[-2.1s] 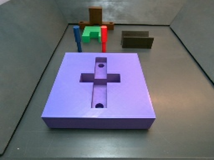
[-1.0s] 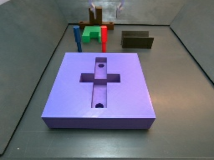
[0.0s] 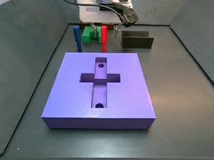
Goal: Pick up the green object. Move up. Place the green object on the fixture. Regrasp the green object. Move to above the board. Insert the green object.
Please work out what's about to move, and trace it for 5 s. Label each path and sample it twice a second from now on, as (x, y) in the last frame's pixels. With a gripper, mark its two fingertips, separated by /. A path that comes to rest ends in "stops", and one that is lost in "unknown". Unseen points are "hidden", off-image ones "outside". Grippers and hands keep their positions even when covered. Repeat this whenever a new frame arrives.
green U-shaped block: (94, 34) (94, 34) (96, 34) (97, 33) (98, 33) (97, 35) (97, 31) (100, 21) (110, 12) (118, 7) (125, 8)
gripper: (115, 37)/(97, 37) (114, 38)/(96, 38) (113, 40)/(95, 39) (110, 39)/(101, 38) (110, 38)/(102, 38) (109, 40)/(100, 40) (110, 35)/(101, 35) (112, 27)/(103, 26) (124, 14)/(114, 14) (134, 6)/(124, 7) (141, 5)/(130, 6)

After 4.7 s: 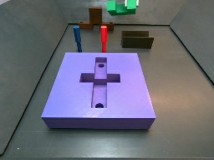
green U-shaped block: (121, 7) (127, 8) (132, 12) (136, 22) (139, 30) (140, 33) stops
gripper: (137, 5)/(126, 6) (143, 5)/(132, 6) (148, 8)/(137, 9) (151, 19)/(141, 20) (156, 28)/(145, 29) (155, 31)/(145, 31) (159, 31)/(140, 32) (166, 17)/(142, 20) (178, 5)/(152, 9) (180, 5)/(154, 7) (173, 6)/(150, 5)

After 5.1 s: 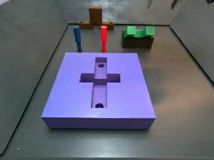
gripper: (172, 7)/(149, 6) (167, 15)/(145, 15) (163, 25)/(142, 25) (160, 30)/(139, 30) (158, 34)/(138, 33) (152, 34)/(143, 33) (153, 34)/(144, 34) (153, 34)/(144, 33) (156, 28)/(146, 27) outside outside

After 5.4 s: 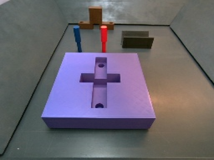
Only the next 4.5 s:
green U-shaped block: hidden hidden hidden hidden (102, 17) (108, 44) (109, 60) (105, 62) (98, 62) (98, 64)
gripper: outside outside outside outside (139, 9)/(117, 9) (137, 42)/(119, 43) (133, 55)/(117, 55) (129, 57)/(112, 57) (121, 58)/(105, 58) (121, 59)/(105, 59)

